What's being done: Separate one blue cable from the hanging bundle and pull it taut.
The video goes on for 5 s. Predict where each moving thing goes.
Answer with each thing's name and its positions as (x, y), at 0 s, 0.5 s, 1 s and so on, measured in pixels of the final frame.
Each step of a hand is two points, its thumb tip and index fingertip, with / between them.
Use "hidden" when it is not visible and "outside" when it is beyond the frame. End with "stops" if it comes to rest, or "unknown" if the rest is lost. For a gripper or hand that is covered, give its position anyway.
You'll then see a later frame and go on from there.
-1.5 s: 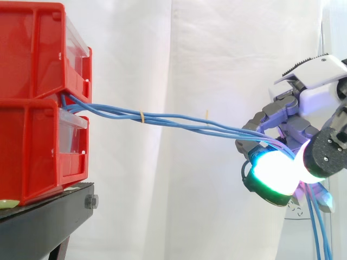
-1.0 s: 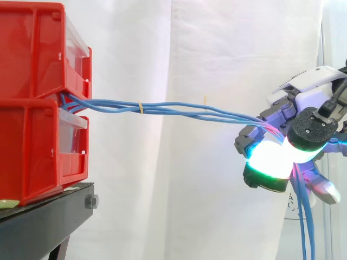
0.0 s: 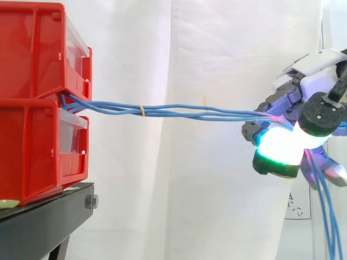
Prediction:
blue cable with yellow tag: (247, 113) (246, 103) (245, 93) (238, 95) (235, 99) (234, 108) (235, 98) (241, 90) (243, 86) stops
plain blue cable: (245, 119) (244, 108) (244, 97) (237, 100) (233, 104) (233, 113) (233, 103) (239, 96) (241, 91) stops
plain blue cable: (247, 116) (246, 105) (246, 95) (239, 98) (235, 102) (235, 111) (235, 101) (241, 93) (244, 89) stops
yellow cable tie: (143, 110) (140, 103) (138, 95) (137, 93) (138, 96) (143, 107) (142, 101) (142, 98) (141, 95) stops
robot hand with glowing fingertips: (308, 140)/(284, 138) (298, 128)/(273, 127) (287, 117)/(261, 116) (277, 119)/(249, 118) (274, 122)/(247, 122) (277, 127)/(251, 127) (272, 116)/(246, 118) (274, 105)/(248, 108) (275, 95)/(248, 104) (268, 83)/(248, 102) (262, 83)/(248, 104)

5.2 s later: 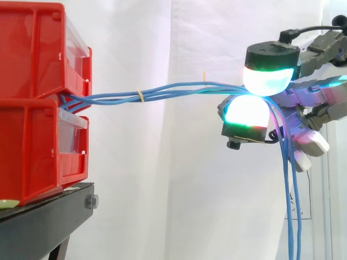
blue cable with yellow tag: (245, 88) (244, 90) (243, 93) (243, 94) (241, 93) (241, 94) (241, 96) stops
plain blue cable: (242, 93) (242, 95) (241, 98) (240, 100) (239, 99) (239, 100) (239, 101) (239, 102) stops
plain blue cable: (245, 91) (244, 94) (243, 96) (242, 98) (241, 97) (241, 98) (241, 99) stops
yellow cable tie: (141, 95) (142, 97) (142, 99) stops
robot hand with glowing fingertips: (266, 88)/(248, 105) (262, 86)/(249, 108) (259, 86)/(249, 110) (265, 93)/(249, 112) (275, 104)/(249, 112) (272, 99)/(249, 113) (268, 94)/(250, 114) (265, 91)/(250, 115) (263, 95)/(250, 116) (266, 99)/(250, 117) (264, 91)/(250, 117)

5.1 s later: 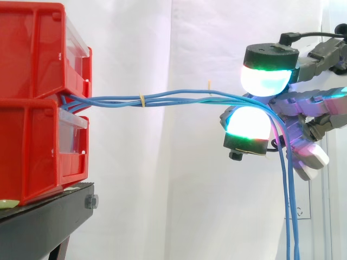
robot hand with glowing fingertips: (264, 88)/(250, 116) (268, 98)/(249, 116) (266, 99)/(249, 116) (260, 96)/(249, 116) (259, 96)/(249, 116) (258, 86)/(249, 116) (260, 94)/(249, 116) (272, 107)/(249, 116) (258, 95)/(249, 116) (261, 99)/(248, 117) (260, 99)/(249, 118)

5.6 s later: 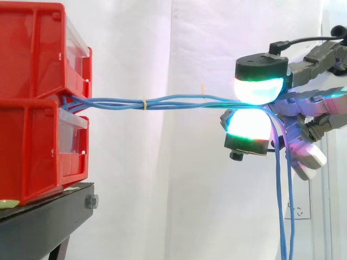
blue cable with yellow tag: (236, 101) (235, 101) (238, 103) (237, 104) (235, 105) (236, 104) (235, 105) (234, 104) (236, 104) (234, 106) (230, 109)
plain blue cable: (234, 107) (233, 107) (236, 106) (203, 119) (169, 132) (169, 136) (165, 135) (168, 134) (165, 133) (157, 141) (148, 151)
plain blue cable: (236, 105) (235, 106) (242, 104) (239, 106) (235, 108) (236, 105) (235, 106) (234, 105) (236, 104) (203, 123) (162, 147)
yellow cable tie: (145, 104) (146, 104) (149, 104) (148, 108) (147, 113) (146, 112) (145, 113) (146, 111) (146, 111) (144, 121) (141, 133)
robot hand with glowing fingertips: (257, 96)/(250, 118) (263, 97)/(251, 118) (266, 88)/(252, 119) (267, 95)/(251, 120) (268, 103)/(250, 120) (257, 90)/(248, 118) (258, 96)/(248, 119) (274, 113)/(249, 117) (255, 89)/(249, 117) (258, 87)/(249, 116) (270, 94)/(249, 116)

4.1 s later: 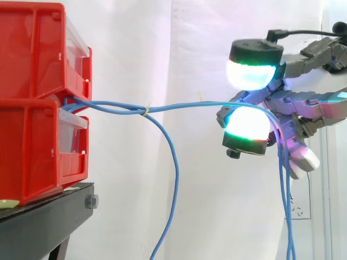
blue cable with yellow tag: (236, 104) (233, 107) (229, 109) (229, 110) (229, 109) (229, 108) (228, 110) (225, 123) (218, 141) (209, 143) (229, 127)
plain blue cable: (164, 133) (155, 143) (146, 153) (147, 153) (149, 156) (149, 155) (149, 155) (154, 153) (155, 153) (135, 165) (152, 155)
plain blue cable: (236, 104) (195, 128) (154, 152) (159, 154) (161, 156) (161, 156) (161, 156) (165, 154) (164, 155) (143, 168) (162, 158)
yellow cable tie: (146, 111) (143, 123) (140, 136) (140, 135) (140, 134) (140, 134) (140, 134) (144, 132) (145, 134) (133, 153) (144, 138)
robot hand with glowing fingertips: (249, 82)/(249, 116) (261, 89)/(249, 116) (272, 96)/(249, 116) (260, 99)/(249, 118) (260, 98)/(249, 117) (249, 92)/(249, 116) (255, 98)/(250, 117) (261, 115)/(256, 133) (264, 136)/(260, 154) (256, 133)/(250, 151) (272, 117)/(267, 135)

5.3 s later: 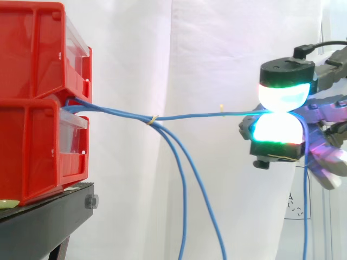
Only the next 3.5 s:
blue cable with yellow tag: (247, 113) (236, 114) (270, 72) (263, 45) (262, 50) (262, 56) stops
plain blue cable: (169, 142) (136, 159) stops
plain blue cable: (183, 147) (104, 161) (98, 164) (82, 161) stops
robot hand with glowing fingertips: (282, 103)/(279, 122) (323, 107)/(323, 126) (308, 69)/(301, 86) (286, 43)/(279, 58) (288, 48)/(280, 64) (290, 54)/(282, 70) stops

